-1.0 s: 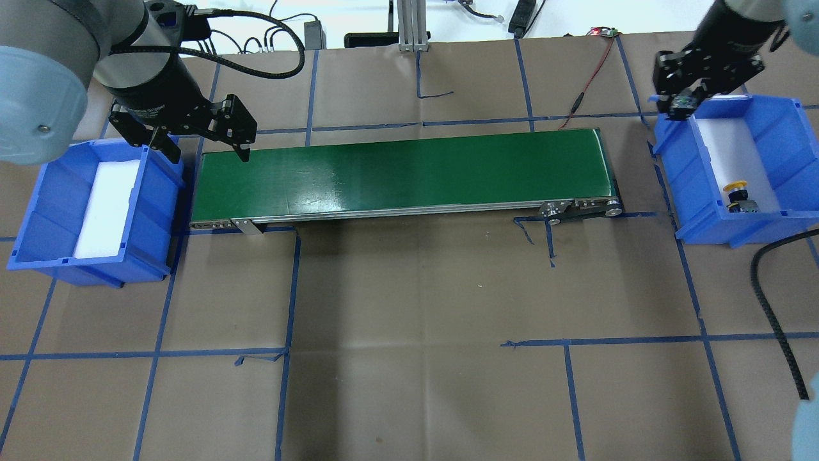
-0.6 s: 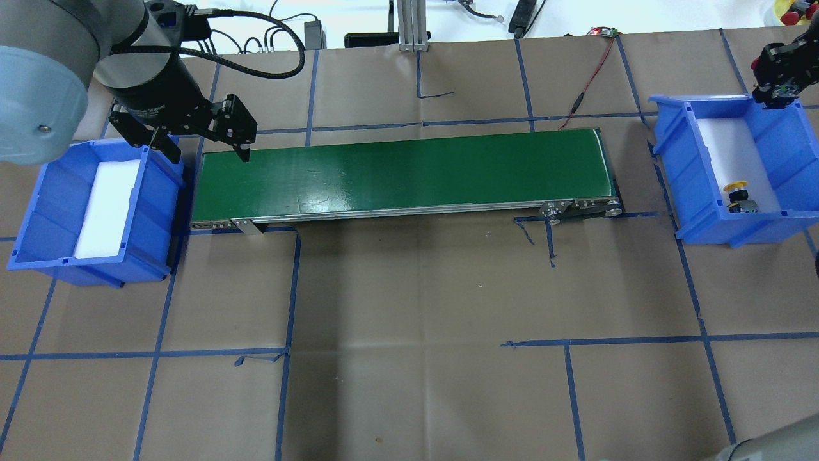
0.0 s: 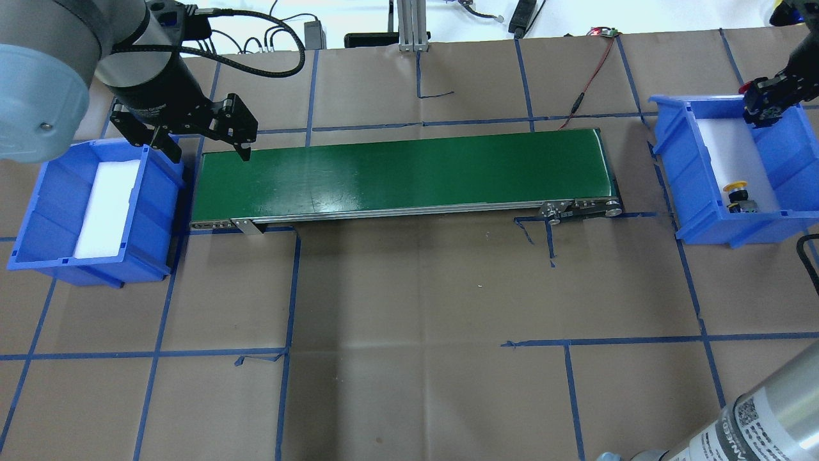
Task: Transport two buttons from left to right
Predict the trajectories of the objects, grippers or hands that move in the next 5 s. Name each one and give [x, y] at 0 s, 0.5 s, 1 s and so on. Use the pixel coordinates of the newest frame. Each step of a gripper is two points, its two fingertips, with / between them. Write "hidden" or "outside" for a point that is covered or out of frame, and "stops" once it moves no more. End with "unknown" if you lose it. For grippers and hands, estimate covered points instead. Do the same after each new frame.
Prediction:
red push button: [759, 108] [738, 129] [730, 137] [722, 145] stops
robot's right gripper: [753, 114]/[775, 110] [732, 136]/[752, 133] [719, 152]/[738, 150] [713, 150]/[742, 146] [723, 125]/[769, 118] [718, 52]/[769, 43] [657, 70]/[718, 73] [598, 139]/[667, 142] [572, 152]/[640, 153] stops

